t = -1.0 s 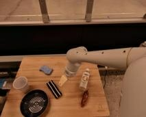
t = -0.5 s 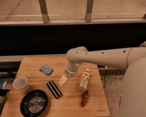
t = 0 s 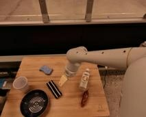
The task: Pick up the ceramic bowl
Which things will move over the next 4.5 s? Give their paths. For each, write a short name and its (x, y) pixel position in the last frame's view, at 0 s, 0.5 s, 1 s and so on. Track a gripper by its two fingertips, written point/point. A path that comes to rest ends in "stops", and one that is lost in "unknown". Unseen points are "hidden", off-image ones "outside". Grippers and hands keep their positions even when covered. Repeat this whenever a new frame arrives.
robot's right gripper: (61, 86)/(71, 77) (61, 86)/(71, 77) (61, 86)/(71, 77) (53, 90)/(63, 79) (46, 94)/(55, 82) (39, 96)/(47, 83) (35, 98)/(43, 85) (35, 100)/(43, 87) (38, 98)/(43, 90) (41, 94)/(41, 93)

